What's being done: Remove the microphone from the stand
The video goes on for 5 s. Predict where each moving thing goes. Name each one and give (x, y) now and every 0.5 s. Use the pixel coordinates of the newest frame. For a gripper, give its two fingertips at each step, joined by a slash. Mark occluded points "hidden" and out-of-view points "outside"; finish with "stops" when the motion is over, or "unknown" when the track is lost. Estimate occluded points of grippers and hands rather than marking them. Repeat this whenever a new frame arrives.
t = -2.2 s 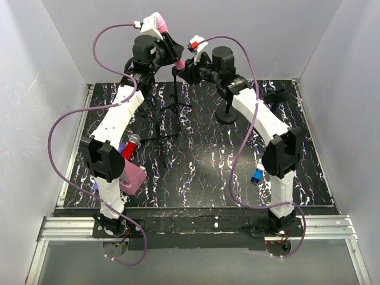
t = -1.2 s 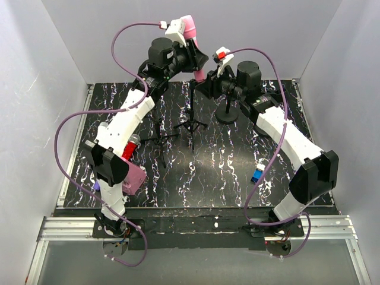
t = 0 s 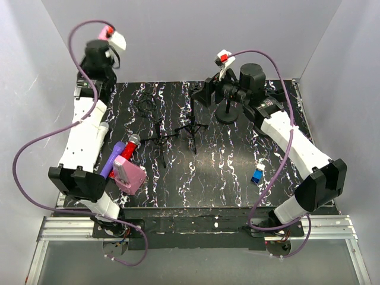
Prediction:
pink microphone: (103, 52) (91, 126) (99, 149) (104, 152) stops
black tripod stand with clip: (192, 119) (192, 119) (192, 119) (192, 119) (192, 119) (192, 119) (192, 120) (194, 126) (202, 144) (205, 149) (206, 149)
white microphone: (99, 144) (99, 144) hidden hidden hidden (89, 145) (83, 145) (74, 147) (70, 148) stops
robot's left gripper: (85, 61)/(93, 65) (85, 132)/(92, 134) (98, 154)/(105, 155) (98, 154)/(105, 156) (99, 153)/(109, 154) (83, 128)/(102, 129) (77, 98)/(99, 101) (103, 88)/(120, 95) (184, 125)/(186, 139) (197, 141)/(198, 153) (201, 141)/(201, 150)
robot's right gripper: (192, 95)/(203, 85) (193, 99)/(206, 88) (195, 98)/(208, 87) (196, 101)/(209, 90) (200, 108)/(212, 98) (199, 119)/(208, 110) (189, 105)/(195, 98) (193, 105)/(193, 105) (202, 126)/(202, 126) (204, 129)/(204, 129) (206, 129)/(206, 129)

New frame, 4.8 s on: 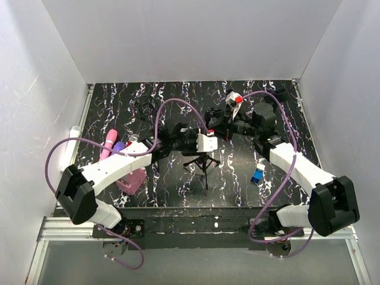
black tripod stand with clip: (205, 149) (206, 148) (204, 144) (204, 143) (209, 143) (211, 143) (211, 143) (212, 144) (213, 141) (213, 143) (213, 144)
robot's left gripper: (201, 139)/(201, 149) (201, 144)/(201, 148) (201, 139)/(202, 141) (203, 144)/(204, 145) (206, 141)/(208, 141) (206, 133)/(213, 133) (202, 128)/(206, 144) (209, 137)/(210, 141) (210, 134)/(212, 135) (203, 131)/(208, 137) (206, 134)/(207, 145)
robot's right gripper: (205, 129)/(205, 129) (207, 129)/(207, 129) (211, 129)/(211, 129) (213, 135)/(213, 135) (210, 128)/(210, 128) (212, 129)/(212, 129) (211, 129)/(211, 129) (212, 127)/(212, 127) (214, 125)/(214, 125) (213, 128)/(213, 128) (212, 129)/(212, 129)

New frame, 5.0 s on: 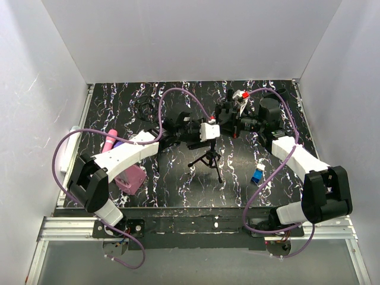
black tripod stand with clip: (213, 144) (213, 144) (213, 144) (214, 139) (215, 141) (215, 148) (214, 149) (214, 149) (215, 144) (217, 138) (211, 131)
robot's left gripper: (206, 133)/(207, 144) (207, 135)/(207, 143) (209, 138)/(209, 142) (210, 132)/(212, 133) (212, 134)/(214, 133) (201, 129)/(206, 146) (208, 134)/(207, 147) (211, 139)/(209, 146) (211, 141)/(210, 144) (211, 133)/(212, 134) (204, 124)/(211, 125)
robot's right gripper: (212, 129)/(212, 129) (213, 128)/(213, 128) (213, 128)/(213, 128) (216, 124)/(216, 124) (217, 125)/(217, 125) (214, 133)/(214, 133) (214, 133)/(214, 133) (214, 133)/(214, 133) (214, 132)/(214, 132) (215, 123)/(215, 123) (210, 121)/(210, 121)

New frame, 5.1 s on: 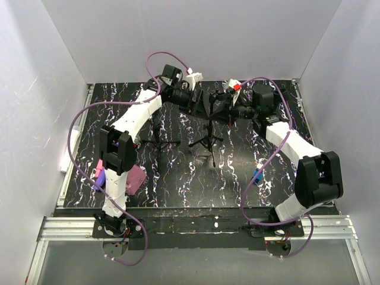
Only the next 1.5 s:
black tripod stand with clip: (210, 129) (208, 132) (208, 138) (208, 138)
robot's left gripper: (200, 117)/(208, 118) (190, 88)/(202, 93) (174, 62)/(192, 73) (139, 63)/(163, 72)
robot's right gripper: (209, 116)/(209, 116) (206, 121)/(210, 112) (224, 153)/(232, 139) (252, 102)/(274, 98)

